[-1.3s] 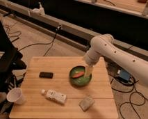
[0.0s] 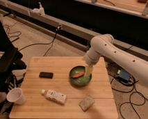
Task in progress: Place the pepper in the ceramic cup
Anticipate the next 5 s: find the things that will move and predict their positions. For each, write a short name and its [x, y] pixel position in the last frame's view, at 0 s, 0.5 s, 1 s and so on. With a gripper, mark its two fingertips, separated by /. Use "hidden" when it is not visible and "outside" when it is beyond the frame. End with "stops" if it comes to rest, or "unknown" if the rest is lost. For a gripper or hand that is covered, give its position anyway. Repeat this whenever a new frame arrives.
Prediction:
red chili pepper: [78, 75] [78, 75] [78, 75] [78, 75] [78, 75] [78, 75] [78, 75] [77, 76] [77, 77] [76, 76] [74, 71]
robot's right gripper: [86, 77]/[84, 62] [86, 77]/[84, 62] [84, 78]/[82, 63] [83, 80]/[79, 66] [82, 81]/[78, 68] [83, 81]/[80, 68] [83, 81]/[81, 70] [81, 81]/[80, 74] [81, 78]/[81, 78] [82, 78]/[81, 77] [84, 73]/[84, 72]

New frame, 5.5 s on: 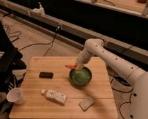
red chili pepper: [71, 67] [60, 68] [45, 70] [44, 70] [39, 70] [23, 75] [13, 87] [9, 91] [9, 91] [7, 94] [4, 98]
robot's right gripper: [77, 68]/[77, 67] [66, 68]/[66, 68] [51, 70]/[51, 70] [50, 71]/[50, 70] [46, 70]/[45, 69] [30, 75]/[29, 74] [17, 89]/[16, 88] [18, 89]/[17, 88] [16, 89]/[16, 88] [15, 94]/[14, 93] [11, 99]/[9, 95]

